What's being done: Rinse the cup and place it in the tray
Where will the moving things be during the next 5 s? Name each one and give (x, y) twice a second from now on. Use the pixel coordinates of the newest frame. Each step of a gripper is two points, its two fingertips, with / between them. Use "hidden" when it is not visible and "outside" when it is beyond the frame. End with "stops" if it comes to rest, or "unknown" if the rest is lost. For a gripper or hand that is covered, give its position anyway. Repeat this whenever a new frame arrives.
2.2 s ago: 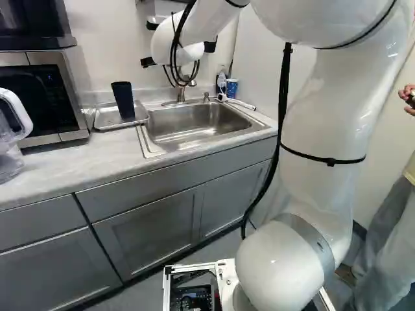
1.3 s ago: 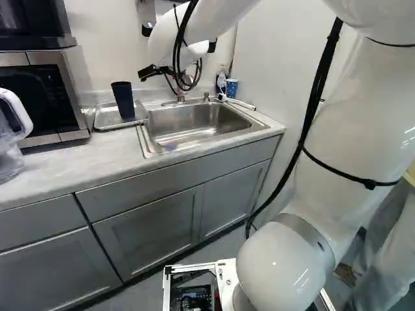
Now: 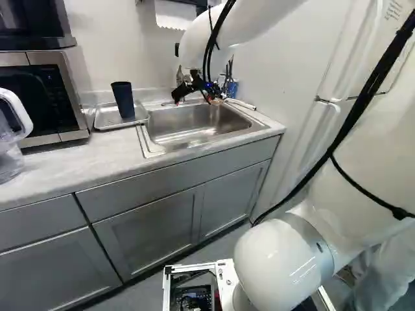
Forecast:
robot gripper: (177, 105)/(211, 104) (180, 105)/(213, 103) (182, 103)/(215, 102) (181, 95)/(216, 97) (180, 79)/(215, 87) (180, 60)/(209, 74) (175, 54)/(201, 70) (169, 52)/(192, 68) (163, 50)/(184, 67) (160, 50)/(181, 67) (158, 50)/(178, 67)

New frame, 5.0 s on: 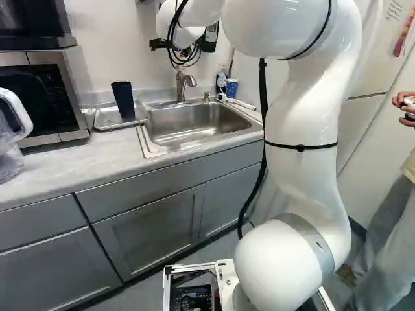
robot gripper: (158, 50)/(178, 67) (158, 50)/(178, 67) (158, 55)/(178, 72) (158, 58)/(178, 74) (158, 59)/(178, 76) (155, 59)/(175, 76) (147, 59)/(170, 76) (142, 62)/(168, 78) (141, 70)/(172, 82) (151, 80)/(183, 86) (164, 88)/(196, 90)

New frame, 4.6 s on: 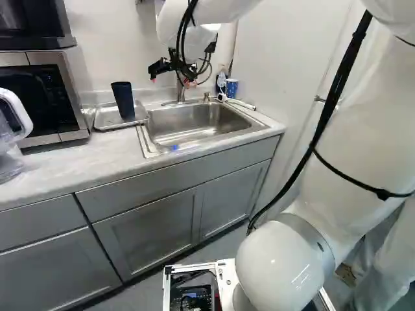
robot gripper: (154, 82)/(186, 87) (167, 89)/(198, 91) (176, 93)/(207, 95) stops

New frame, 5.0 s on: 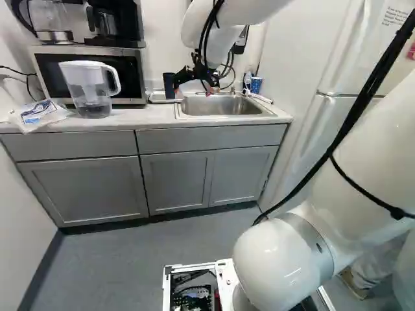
robot gripper: (176, 93)/(207, 95) (176, 93)/(207, 95) (176, 93)/(207, 95) (178, 95)/(209, 98) (183, 102)/(214, 108) (189, 111)/(218, 123) (198, 123)/(226, 140) (205, 133)/(233, 159) (210, 140)/(237, 174) (212, 144)/(240, 182) (213, 146)/(241, 186)

